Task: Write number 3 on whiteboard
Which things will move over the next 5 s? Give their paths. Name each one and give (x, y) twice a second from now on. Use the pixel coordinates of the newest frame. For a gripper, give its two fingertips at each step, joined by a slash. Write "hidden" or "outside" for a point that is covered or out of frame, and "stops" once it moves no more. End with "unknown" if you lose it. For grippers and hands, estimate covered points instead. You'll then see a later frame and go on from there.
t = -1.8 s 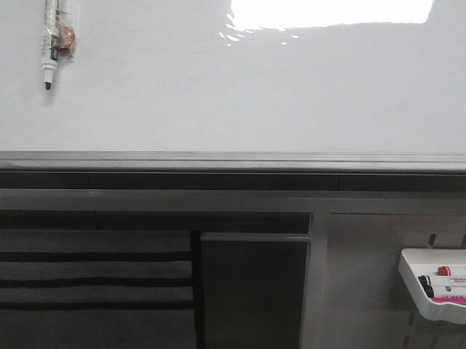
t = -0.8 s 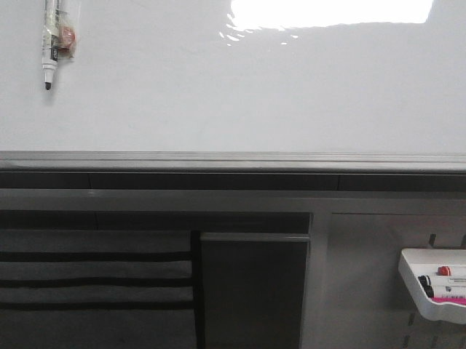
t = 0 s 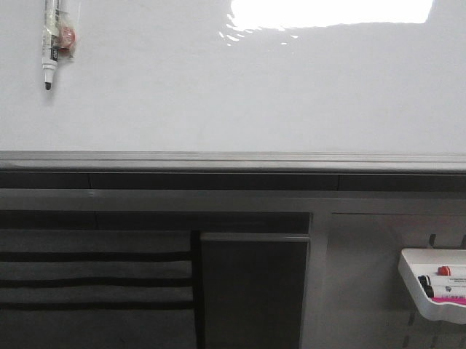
black marker with taped red magnet: (53, 36) (53, 36) (53, 36) (53, 36) (53, 36) (53, 36) (53, 36) (53, 36) (52, 39) (96, 41) (124, 43)
left gripper: outside outside outside outside outside (14, 40)/(4, 18) (53, 57)/(47, 32) (68, 65)/(72, 42) (57, 72)/(69, 49) (60, 96)/(66, 63) (70, 109)/(74, 70)
right gripper: outside outside outside outside outside (440, 27)/(462, 33) (435, 23)/(458, 29) (433, 21)/(457, 27) (434, 20)/(457, 25) (392, 38)/(418, 46) (336, 45)/(358, 45)

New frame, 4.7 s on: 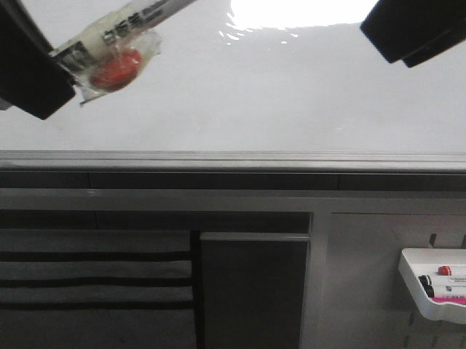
black marker with taped red magnet: (114, 42) (131, 43) (147, 44) (157, 45) (156, 45) (215, 40) (362, 27) (392, 14) (322, 4) (276, 21) (273, 48)
left gripper: (61, 106)/(64, 69) (75, 111)/(80, 70) (90, 116)/(96, 72) (98, 119)/(105, 73) (98, 119)/(105, 74) (98, 119)/(104, 74) outside outside outside outside outside
right gripper: (376, 45)/(402, 55) (309, 45)/(329, 39) (242, 44)/(255, 24) (199, 40)/(209, 13) (192, 29)/(205, 8) (246, 20)/(258, 5) (390, 13)/(396, 1) (446, 14)/(450, 2) outside (285, 11)/(295, 11) (276, 40)/(288, 40)

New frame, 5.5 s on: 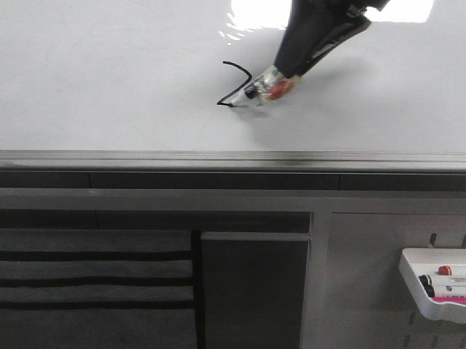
black marker with taped red magnet: (279, 79) (244, 59) (266, 0) hidden (299, 0) hidden hidden hidden (173, 21) (41, 40) (14, 31)
left gripper: outside outside outside outside outside outside outside outside (133, 51)/(137, 18) (36, 66)/(37, 23) (20, 50)/(31, 18)
right gripper: (282, 71)/(295, 70) (254, 50)/(268, 49) outside outside outside outside outside outside outside outside outside

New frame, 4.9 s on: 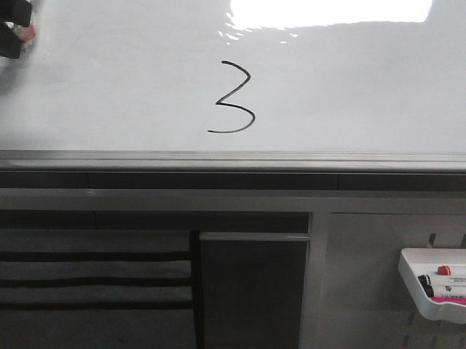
left gripper: (20, 49)/(30, 16) (21, 53)/(34, 24) (4, 57)/(9, 31) outside outside outside outside outside outside outside outside

